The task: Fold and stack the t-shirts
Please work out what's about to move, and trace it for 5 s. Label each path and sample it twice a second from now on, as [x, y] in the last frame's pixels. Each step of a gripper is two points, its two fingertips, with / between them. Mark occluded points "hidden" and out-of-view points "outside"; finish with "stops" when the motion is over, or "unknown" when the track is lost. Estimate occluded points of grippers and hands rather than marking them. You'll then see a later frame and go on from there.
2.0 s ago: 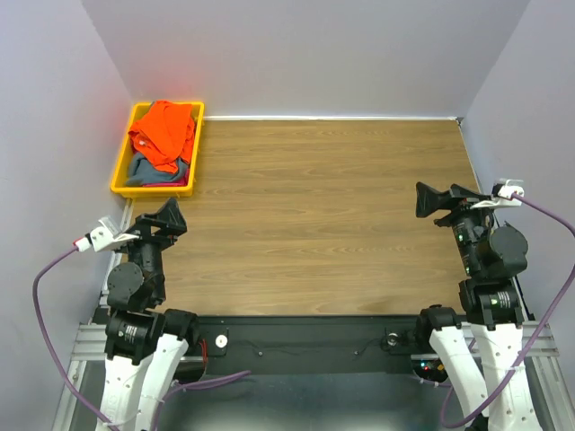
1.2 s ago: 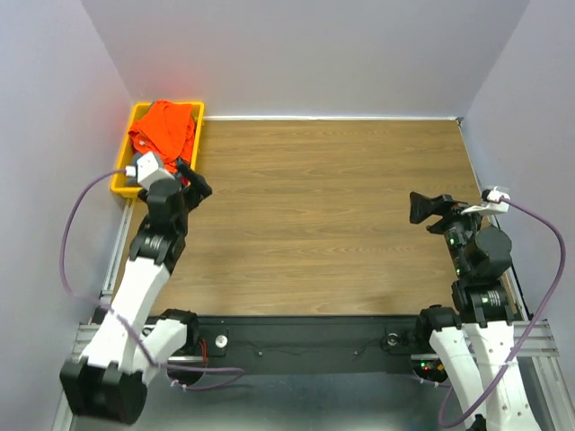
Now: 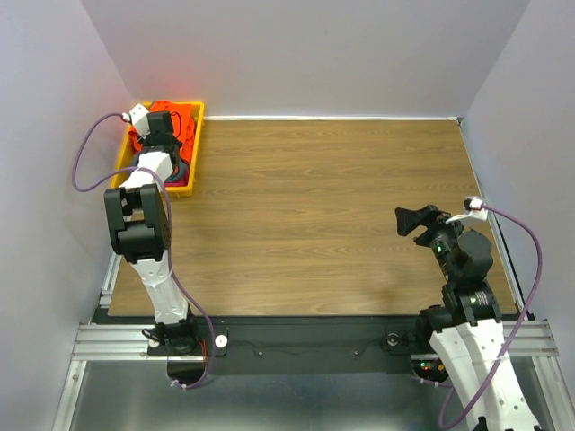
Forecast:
orange t-shirt: [164, 134] [164, 133] [251, 155] [364, 176] [333, 215] [313, 224] [312, 224] [312, 224] [312, 224] [309, 224] [306, 224]
robot's left gripper: [162, 151]/[168, 145] [166, 141]/[166, 141] [292, 82]/[292, 82] [339, 74]/[339, 74] [248, 186]/[248, 186] [230, 199]/[251, 195] [275, 196]/[290, 199] [276, 204]/[290, 208] [280, 209]/[280, 209] [258, 194]/[258, 194] [224, 184]/[224, 184]
robot's right gripper: [397, 207]/[421, 213] [398, 205]/[423, 211] [416, 184]/[445, 191] [424, 183]/[455, 191] [409, 185]/[439, 188] [374, 203]/[398, 209] [376, 209]/[400, 216] [376, 212]/[400, 220] [376, 213]/[399, 221] [377, 238]/[389, 242] [386, 244]/[393, 248]

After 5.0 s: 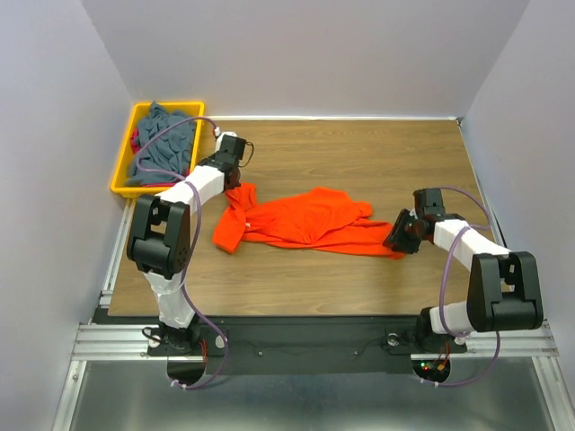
robot's left gripper: [223, 184]/[223, 184] [251, 174]/[273, 177] [345, 197]/[360, 211] [344, 220]/[353, 233] [340, 220]/[340, 220] [294, 186]/[294, 186] [259, 206]/[259, 206] [243, 193]/[254, 192] [238, 189]/[256, 185] [240, 199]/[254, 195] [239, 200]/[254, 196]

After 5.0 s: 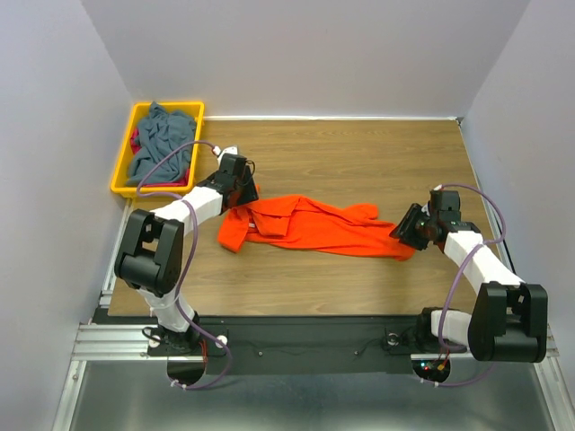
orange t-shirt: [307, 226] [307, 226] [307, 226] [308, 226] [309, 226] [309, 226] [310, 226] [312, 209] [333, 131] [339, 130] [329, 188]
robot's left gripper: [239, 200]/[254, 196] [246, 203]/[251, 201] [247, 199]/[247, 199] [242, 191]/[242, 191] [243, 190]/[243, 190] [247, 189]/[247, 189] [248, 188]/[248, 188] [239, 172]/[239, 172] [225, 56]/[225, 56] [164, 67]/[164, 67] [172, 54]/[172, 54]
robot's right gripper: [389, 234]/[397, 239] [390, 234]/[397, 239] [390, 233]/[397, 239] [399, 227]/[407, 232] [412, 234]/[422, 241] [415, 241]/[425, 248] [415, 241]/[421, 245] [416, 223]/[416, 223] [466, 101]/[466, 101] [526, 91]/[526, 91] [511, 87]/[511, 87]

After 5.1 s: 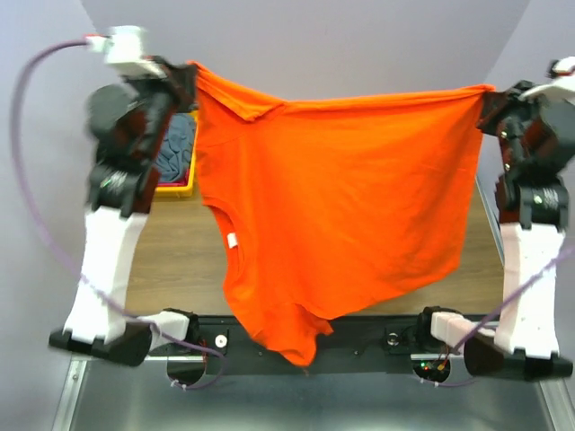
orange t-shirt: [326, 202] [324, 244] [324, 241] [326, 245] [329, 253] [329, 258] [329, 259] [329, 259] [329, 259] [328, 259] [323, 259]
robot's left gripper: [196, 65]/[196, 65] [243, 166]/[243, 166] [246, 152]/[246, 152] [238, 162]/[238, 162] [240, 204]/[240, 204] [249, 222]/[249, 222] [238, 233]/[252, 218] [236, 203]/[254, 194] [237, 198]/[250, 193] [237, 201]/[237, 201] [226, 210]/[233, 206]
robot's right gripper: [491, 91]/[491, 91] [422, 175]/[422, 175] [421, 168]/[421, 168] [428, 164]/[428, 164] [429, 181]/[429, 181] [428, 191]/[428, 191] [418, 205]/[431, 212] [415, 184]/[428, 191] [411, 193]/[423, 198] [412, 194]/[424, 199] [415, 199]/[425, 204]

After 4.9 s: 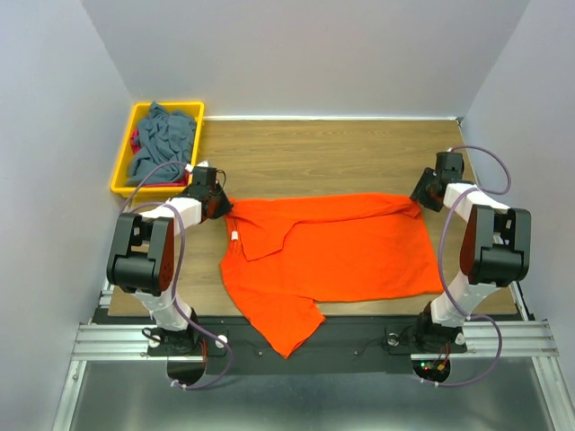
robot's left gripper: [229, 209]/[229, 209] [236, 191]/[258, 189] [275, 217]/[293, 228] [261, 219]/[279, 226] [256, 218]/[269, 221] [256, 228]/[266, 230] [257, 228]/[267, 230] [258, 229]/[265, 230] stops
robot's right gripper: [415, 199]/[426, 204] [415, 193]/[428, 200] [411, 191]/[425, 208] [407, 202]/[414, 217] [409, 205]/[414, 220] [413, 200]/[419, 215] [414, 202]/[418, 214] [418, 207]/[418, 207] [421, 175]/[421, 175] [414, 166]/[414, 166] [412, 195]/[412, 195]

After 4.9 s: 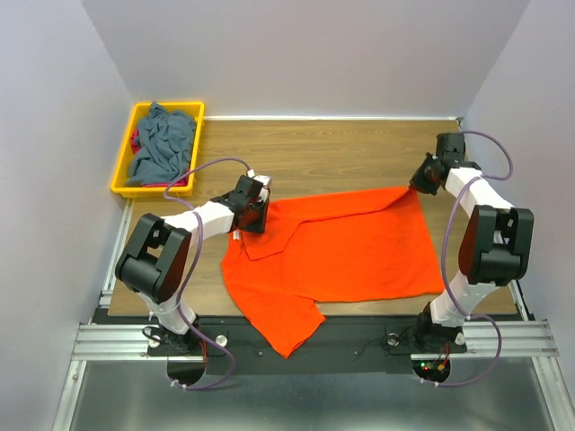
orange t-shirt: [325, 257] [324, 257] [324, 258] [323, 258] [323, 258] [323, 245] [323, 227] stops
robot's left gripper: [257, 228]/[263, 229] [252, 232]/[258, 232] [250, 231]/[259, 232] [223, 209]/[245, 205] [226, 202]/[238, 199] [227, 193]/[227, 193] [231, 164]/[242, 161] [257, 159]/[280, 163] [280, 201]/[297, 211] [278, 194]/[289, 202] [266, 173]/[278, 179]
robot's right gripper: [412, 187]/[412, 187] [418, 203]/[418, 203] [406, 206]/[408, 207] [409, 188]/[419, 194] [399, 196]/[404, 199] [412, 190]/[415, 193] [415, 178]/[420, 183] [385, 167]/[401, 178] [378, 189]/[395, 199] [377, 193]/[395, 204] [377, 193]/[394, 204]

